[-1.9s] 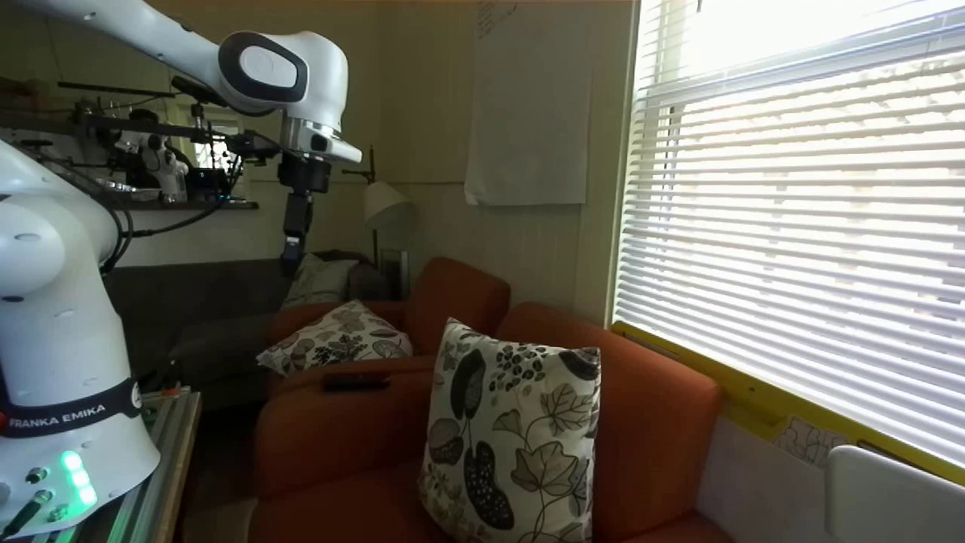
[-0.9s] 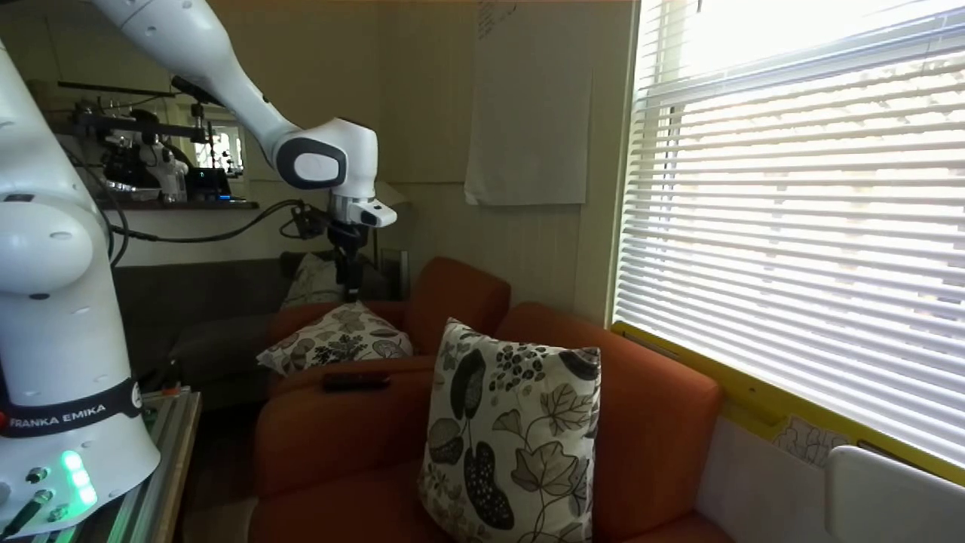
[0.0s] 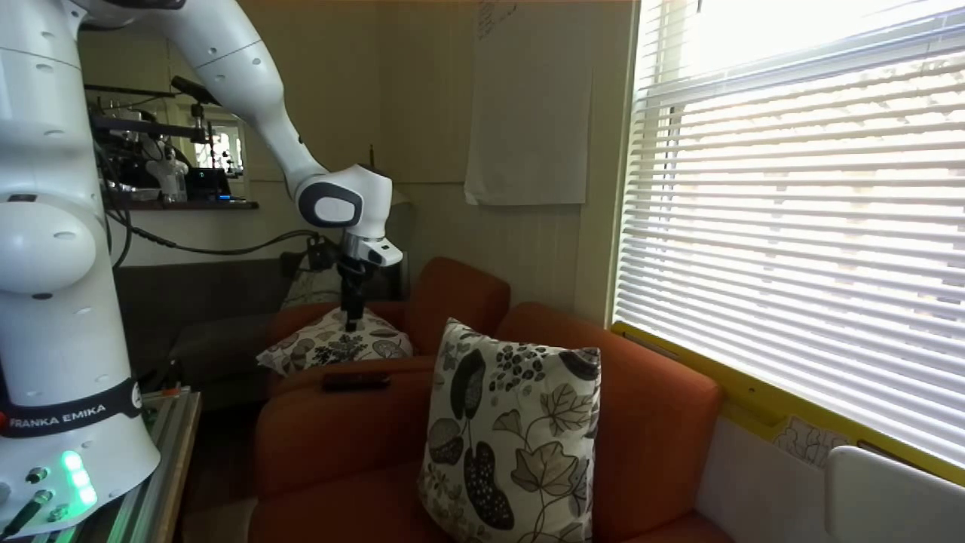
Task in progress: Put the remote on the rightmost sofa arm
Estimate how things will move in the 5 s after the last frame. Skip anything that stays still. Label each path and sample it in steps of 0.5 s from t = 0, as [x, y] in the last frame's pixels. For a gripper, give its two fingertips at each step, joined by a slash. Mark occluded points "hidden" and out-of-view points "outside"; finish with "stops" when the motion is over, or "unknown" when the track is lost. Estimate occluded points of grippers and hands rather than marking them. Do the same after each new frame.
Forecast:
gripper: [352, 330]/[347, 311] [356, 346]/[353, 326] [356, 357]/[357, 337] [369, 372]/[373, 353] [366, 370]/[369, 351] [371, 375]/[374, 357] [367, 377]/[369, 360] [365, 376]/[366, 359] [365, 382]/[366, 365] [366, 387]/[368, 371] [366, 390]/[367, 374]

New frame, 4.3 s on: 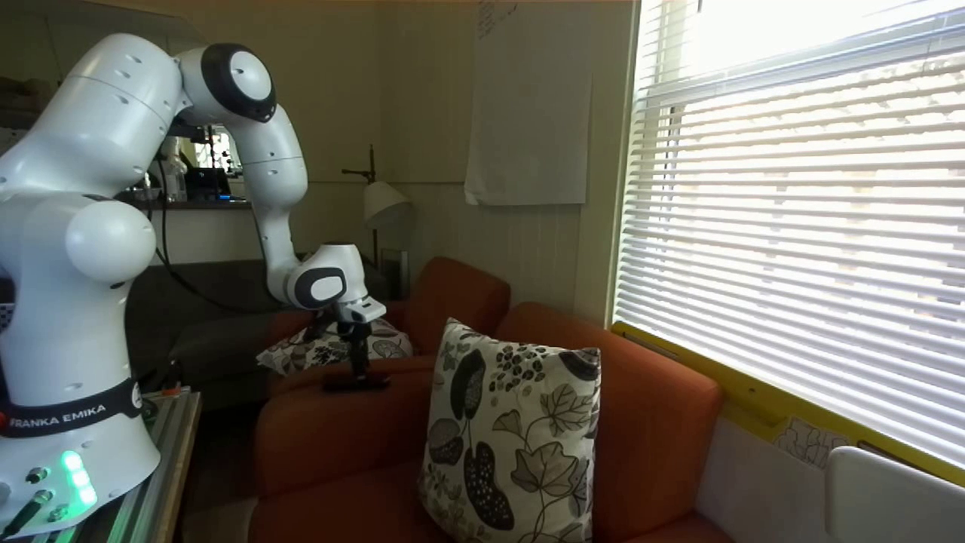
black remote control: [354, 382] [353, 381] [352, 381] [356, 376] [381, 355] [388, 349] [419, 361] [447, 376] [462, 390] [479, 408] [501, 447]
gripper: [365, 384]/[367, 368] [365, 389]/[367, 372] [366, 390]/[367, 379] [363, 382]/[361, 372] [393, 356]/[387, 350] [405, 354]/[398, 350] [435, 368]/[428, 363] [473, 390]/[461, 378] [486, 416]/[473, 401] [502, 420]/[488, 402] [528, 468]/[508, 444]

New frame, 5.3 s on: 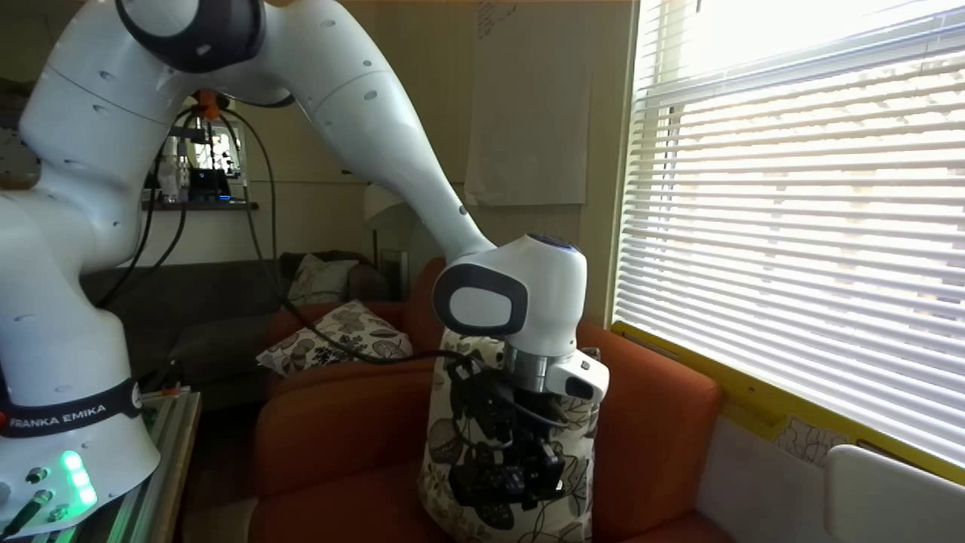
black remote control: [505, 481] [511, 492] [523, 508] hidden hidden hidden hidden hidden hidden hidden hidden
gripper: [531, 508]/[512, 479] [537, 517]/[518, 487] outside/[537, 513] outside/[555, 536] outside outside outside outside outside outside outside/[559, 531]

